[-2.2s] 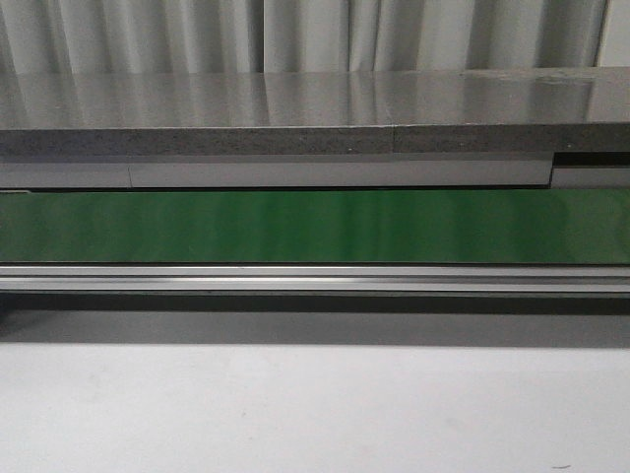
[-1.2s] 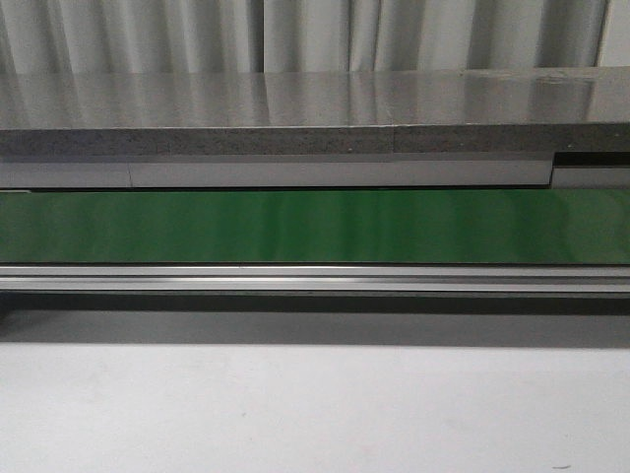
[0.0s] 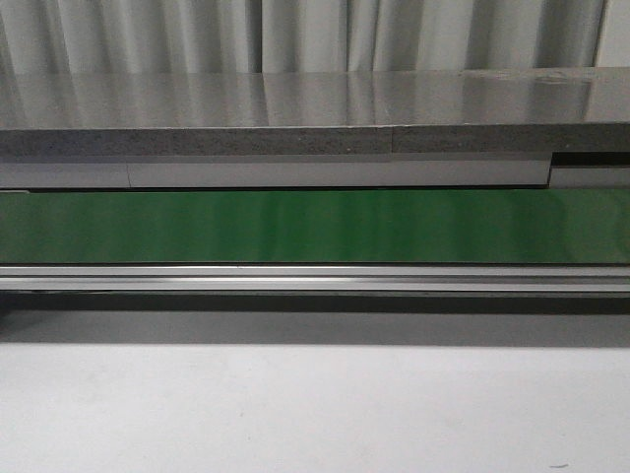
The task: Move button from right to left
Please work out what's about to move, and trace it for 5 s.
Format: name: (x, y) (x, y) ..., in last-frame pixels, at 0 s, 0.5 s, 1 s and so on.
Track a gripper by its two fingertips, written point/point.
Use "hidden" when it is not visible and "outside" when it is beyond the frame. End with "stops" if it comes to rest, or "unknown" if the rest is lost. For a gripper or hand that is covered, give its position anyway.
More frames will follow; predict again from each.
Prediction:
black push button with orange cap: hidden hidden hidden hidden (628, 194) (614, 196) (590, 203) (548, 205) (503, 205) (459, 205) (413, 205)

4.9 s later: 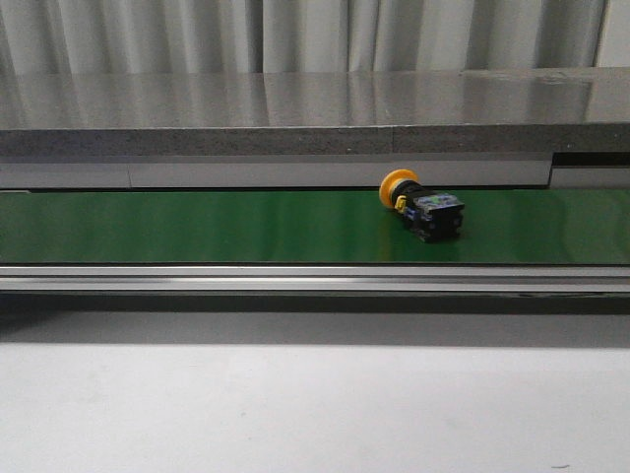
black push button with orange cap: (422, 205) (378, 205) (335, 205) (290, 205) (245, 205) (202, 205) (159, 205) (118, 206) (97, 207) hidden hidden
left gripper: outside outside outside outside (37, 135)/(151, 111) (62, 162)/(173, 141) (93, 196)/(200, 178) (67, 213)/(163, 201) (62, 216)/(133, 210) (25, 175)/(49, 169) outside

